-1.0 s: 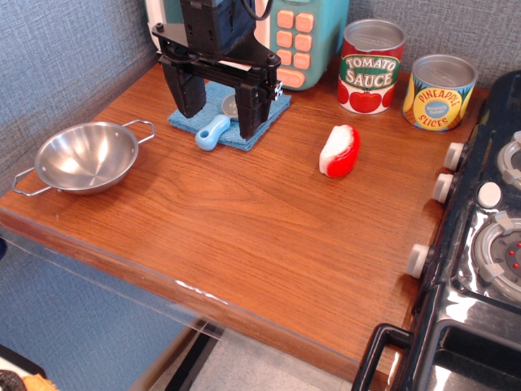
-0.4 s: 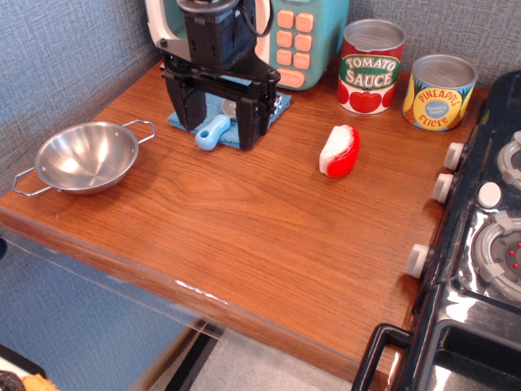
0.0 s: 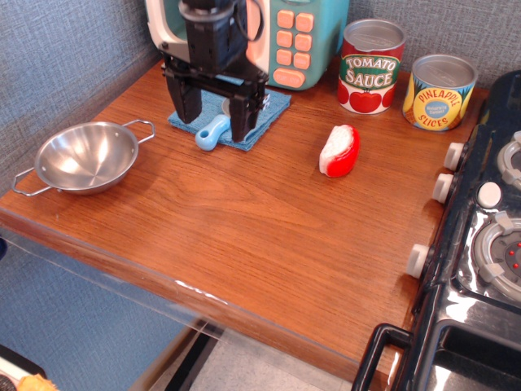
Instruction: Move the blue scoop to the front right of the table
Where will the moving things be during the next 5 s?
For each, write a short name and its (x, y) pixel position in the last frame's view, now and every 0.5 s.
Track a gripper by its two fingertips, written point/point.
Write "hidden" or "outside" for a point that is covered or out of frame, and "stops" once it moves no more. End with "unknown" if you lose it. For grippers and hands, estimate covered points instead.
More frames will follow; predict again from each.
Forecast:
blue scoop with grey bowl: (222, 121) (222, 121) (222, 121) (217, 120) (218, 121) (216, 119) (221, 137) (265, 202) (298, 247) (302, 263) (302, 268)
black robot gripper: (188, 122)/(239, 141) (192, 124)/(238, 139) (194, 125)/(238, 138) (203, 127)/(227, 134) (204, 128)/(223, 134) (203, 125)/(223, 131) (206, 145)/(227, 153) (252, 214)/(274, 225) (282, 260)/(308, 272) (277, 265)/(315, 283) (265, 255)/(322, 280)

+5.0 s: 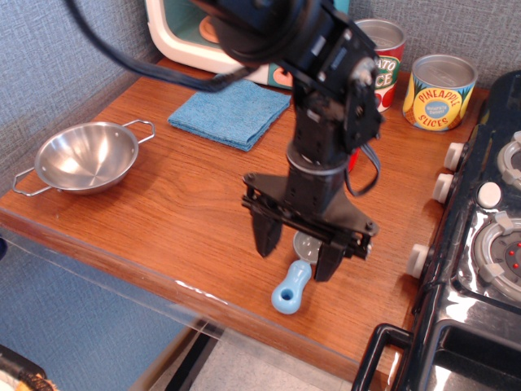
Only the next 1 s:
black robot gripper: (265, 255)/(322, 280) (230, 199)/(295, 226) (202, 161)/(263, 188)

